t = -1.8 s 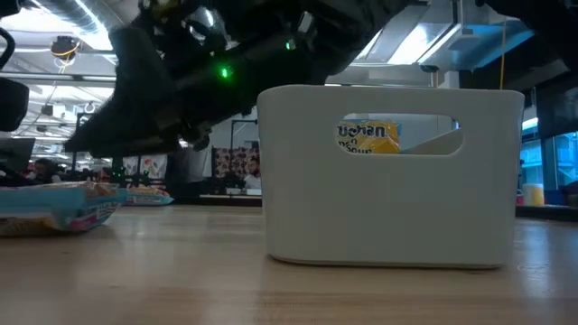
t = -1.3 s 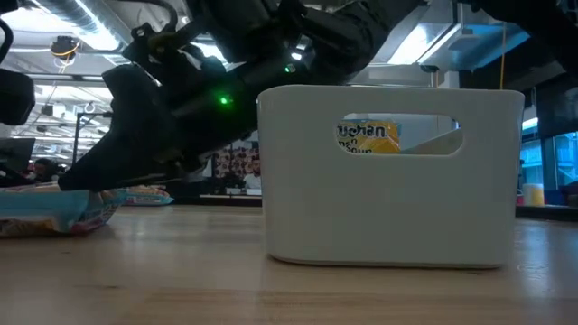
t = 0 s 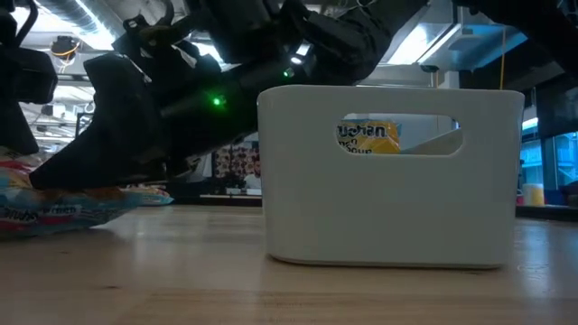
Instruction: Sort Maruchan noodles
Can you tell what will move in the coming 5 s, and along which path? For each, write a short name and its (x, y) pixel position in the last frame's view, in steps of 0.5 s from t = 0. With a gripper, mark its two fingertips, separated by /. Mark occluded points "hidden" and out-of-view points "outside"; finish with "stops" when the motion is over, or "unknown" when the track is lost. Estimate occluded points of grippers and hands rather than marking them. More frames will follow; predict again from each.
yellow and blue noodle packet with pink stripe: (43, 200) (39, 183) (44, 112) (71, 92) (106, 81) (156, 66) (209, 47) (232, 0) (215, 2) (197, 3) (192, 33)
robot's left gripper: (27, 181)/(37, 147) (33, 177)/(34, 157) (40, 93)/(7, 74) (98, 73)/(75, 59) (121, 76)/(103, 62) (121, 36)/(95, 3) (122, 66)/(98, 33) (184, 34)/outside (205, 34)/outside (192, 37)/(187, 22) (179, 88)/(172, 80)
robot's right gripper: (46, 165)/(74, 170) (54, 162)/(82, 167) (101, 22)/(119, 53) (83, 27)/(124, 87) (94, 57)/(107, 76) (169, 44)/(177, 59) (220, 41)/(225, 52) outside outside outside outside

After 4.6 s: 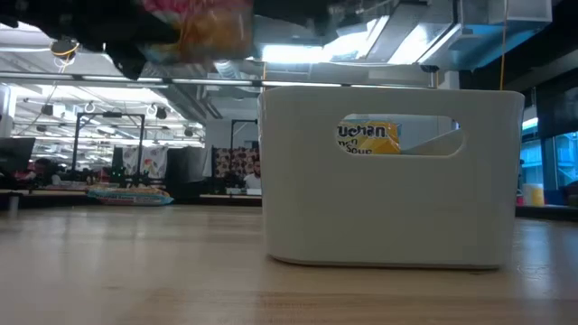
yellow and blue noodle packet with pink stripe: (195, 4) (191, 37) (189, 50) (197, 39) (247, 5) (327, 32) (365, 130) (376, 166) (376, 173) stops
white plastic bin: (390, 176) (390, 176) (390, 176) (390, 176) (390, 176) (390, 176) (395, 176) (401, 176) stops
robot's left gripper: (190, 46)/(184, 33) (179, 91)/(172, 83) (179, 89)/(172, 81) (180, 88)/(172, 79) (174, 63)/(158, 43) (171, 64)/(154, 44) (176, 64)/(162, 45) (181, 61)/(169, 41) stops
robot's right gripper: outside outside outside/(197, 20) (171, 18)/(180, 36) outside (305, 4)/(304, 12) (333, 96)/(332, 102) (337, 125)/(337, 133) (352, 81)/(347, 98) (370, 81)/(371, 92) (411, 127)/(425, 129)

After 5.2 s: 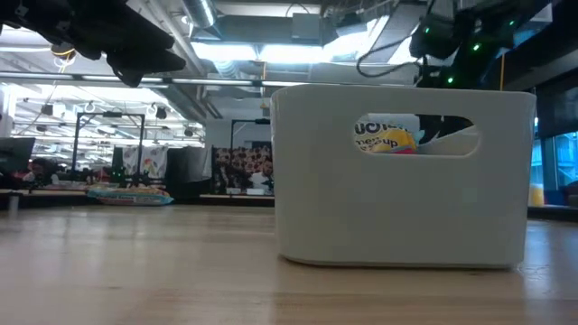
yellow and blue noodle packet with pink stripe: hidden hidden hidden hidden (511, 215) (544, 218) (560, 220) (568, 226) stops
robot's left gripper: (187, 61)/(177, 42) (188, 63)/(179, 43) (188, 63)/(180, 44) (188, 63)/(180, 44) (188, 63)/(180, 44) (190, 59)/(181, 39) (189, 60)/(181, 40) (188, 55)/(178, 32) outside outside outside
robot's right gripper: (416, 141)/(431, 142) (420, 172)/(421, 172) (417, 193)/(417, 193) (434, 197)/(434, 197) (461, 187)/(461, 187) (484, 171)/(484, 171) (561, 201)/(561, 201) outside outside outside outside

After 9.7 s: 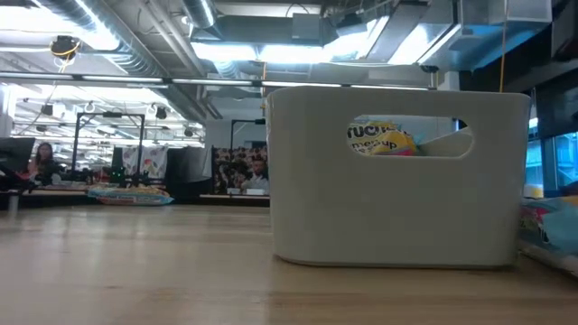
yellow and blue noodle packet with pink stripe: (374, 177) (374, 177) (366, 177) (366, 177) (368, 178) (371, 179) (373, 179) (373, 180) (373, 180) (375, 180) (358, 180)
yellow and blue noodle packet with pink stripe: (567, 235) (567, 235) (562, 235) (562, 235) (553, 232) (572, 232) (573, 233) (573, 234) (573, 234) (573, 237) (576, 256)
white plastic bin: (396, 178) (396, 178) (379, 177) (379, 177) (378, 180) (381, 181) (386, 179) (387, 179) (387, 179) (387, 178) (365, 180)

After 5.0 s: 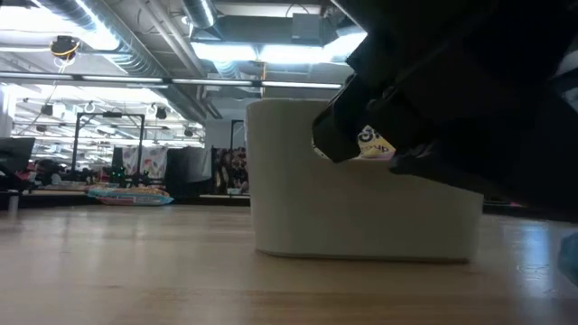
yellow and blue noodle packet with pink stripe: (358, 180) (351, 181) (344, 181) (338, 182) (342, 184) (345, 186) (347, 186) (353, 187) (347, 187) stops
white plastic bin: (365, 180) (356, 178) (348, 176) (340, 174) (349, 176) (357, 177) (358, 177) (361, 176) (355, 178) stops

